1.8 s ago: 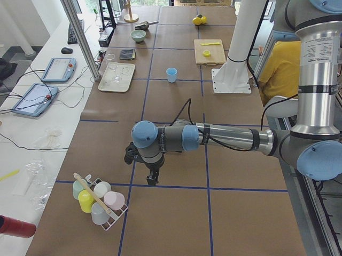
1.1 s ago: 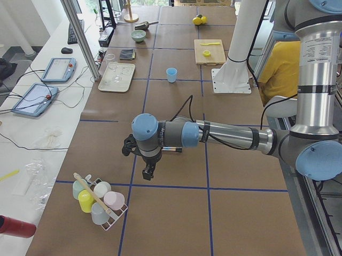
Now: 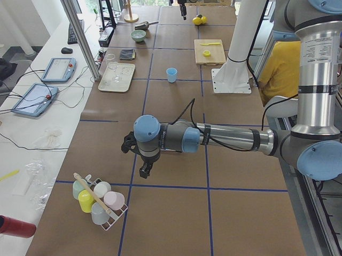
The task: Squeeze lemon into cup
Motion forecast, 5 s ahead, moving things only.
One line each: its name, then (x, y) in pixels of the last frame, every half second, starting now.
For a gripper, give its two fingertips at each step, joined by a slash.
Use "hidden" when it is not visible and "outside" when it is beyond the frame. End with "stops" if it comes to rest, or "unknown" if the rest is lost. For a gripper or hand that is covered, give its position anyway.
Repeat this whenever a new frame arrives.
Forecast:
robot's left gripper: (148, 175)/(157, 157) (147, 171)/(156, 154) (146, 169)/(156, 152) (146, 167)/(156, 150) (145, 164)/(155, 147) stops
robot's right gripper: (184, 21)/(182, 17) (195, 39)/(193, 34) (205, 52)/(203, 46) (205, 56)/(204, 50) (205, 57)/(204, 51) (205, 57)/(204, 51) (206, 58)/(205, 52) (206, 58)/(206, 53) (207, 57)/(206, 53) (207, 55)/(206, 52) (207, 53)/(206, 50)

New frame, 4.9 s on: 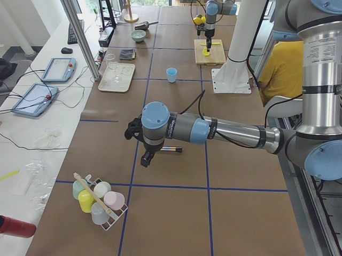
yellow lemon slice: (206, 51) (207, 48) (204, 47) (197, 50) (189, 54) (181, 59) (173, 66) (170, 68) hidden hidden hidden
robot's left gripper: (148, 163)/(158, 147) (148, 163)/(158, 146) (147, 163)/(158, 146) (150, 164)/(159, 148) (150, 165)/(160, 148) (150, 165)/(160, 148) (153, 163)/(162, 147) (153, 163)/(162, 146) (153, 163)/(162, 146) (151, 159)/(159, 143) (151, 151)/(157, 136)
robot's right gripper: (207, 53)/(206, 50) (207, 51)/(206, 48) (206, 49)/(206, 46) (202, 49)/(202, 46) (191, 55)/(191, 53) (176, 64)/(178, 62) (170, 69)/(172, 67) (169, 71)/(171, 68) (169, 71)/(172, 67) (166, 61)/(170, 57) (165, 39)/(167, 36)

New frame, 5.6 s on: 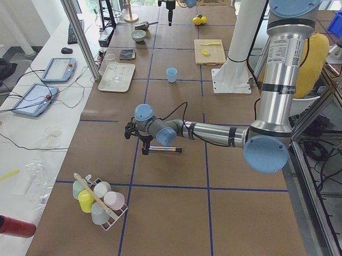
steel muddler with black tip: (164, 149) (164, 148) (164, 147) (164, 146) (167, 115) (171, 80) (172, 64) (171, 59) (171, 55) (169, 57) (169, 60)
robot's left gripper: (147, 153)/(150, 141) (152, 153)/(154, 142) (154, 154)/(155, 145) (153, 149)/(154, 145) (154, 119)/(156, 116) (161, 75)/(164, 72) (164, 50)/(167, 48) (166, 47)/(168, 45) (166, 49)/(168, 46) (164, 50)/(166, 48) (163, 55)/(165, 53)

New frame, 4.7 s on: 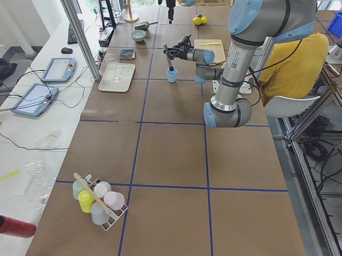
steel muddler with black tip: (168, 58) (169, 61) (169, 65) (170, 67) (170, 67) (169, 64) (166, 58) (163, 52) (156, 80) (148, 110) (147, 129)
robot's left gripper: (164, 51)/(166, 49) (163, 57)/(165, 55) (164, 61)/(166, 59) (165, 61)/(167, 59) (166, 62)/(168, 60) (166, 58)/(168, 56) (168, 39)/(170, 37) (159, 44)/(162, 42) (145, 69)/(148, 68) (135, 96)/(138, 96) (138, 132)/(141, 130)
robot's right gripper: (170, 25)/(171, 22) (170, 25)/(171, 22) (170, 25)/(171, 22) (170, 25)/(171, 22) (170, 26)/(171, 22) (170, 25)/(171, 22) (170, 25)/(171, 22) (169, 25)/(171, 22) (168, 24)/(170, 21) (168, 21)/(169, 18) (168, 16)/(171, 12)

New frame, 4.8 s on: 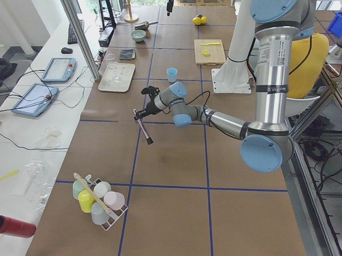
steel muddler with black tip: (143, 127) (153, 133) (163, 139) (166, 142) (166, 144) (166, 145) (166, 146) (166, 146) (166, 146) hidden hidden
robot's left gripper: (135, 119)/(138, 118) (148, 138)/(150, 135) (156, 142)/(157, 138) (156, 146)/(156, 142) (156, 147)/(157, 143) (156, 148)/(157, 144) (154, 148)/(157, 137) (141, 149)/(147, 136) (130, 167)/(139, 151) (135, 178)/(143, 160) (138, 179)/(145, 160)

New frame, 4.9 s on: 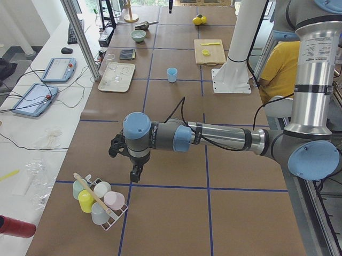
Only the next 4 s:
robot's left gripper: (138, 179)/(145, 160) (139, 179)/(146, 160) (143, 180)/(150, 161) (143, 175)/(150, 157) (151, 181)/(156, 162) (162, 185)/(164, 166) (159, 185)/(163, 165) stops
robot's right gripper: (170, 15)/(170, 11) (171, 13)/(172, 9) (172, 6)/(172, 2) stops

